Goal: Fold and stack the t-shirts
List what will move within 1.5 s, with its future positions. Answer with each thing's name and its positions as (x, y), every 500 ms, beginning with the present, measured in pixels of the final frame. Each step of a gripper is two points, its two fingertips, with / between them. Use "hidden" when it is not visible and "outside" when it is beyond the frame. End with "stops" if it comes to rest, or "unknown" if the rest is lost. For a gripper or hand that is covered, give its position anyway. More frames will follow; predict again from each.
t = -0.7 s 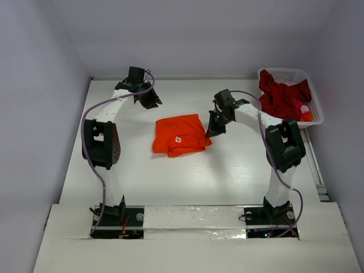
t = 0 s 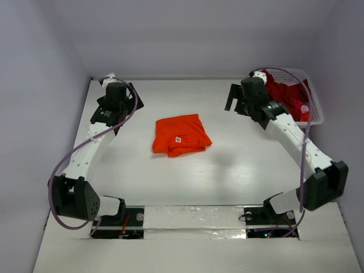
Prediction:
robot's left gripper: (118, 111)/(137, 101) (104, 124)/(125, 117) (106, 123)/(127, 118) (111, 131)/(131, 129)
robot's right gripper: (230, 104)/(249, 108) (267, 114)/(286, 122) (260, 104)/(280, 109) (265, 107)/(284, 113)

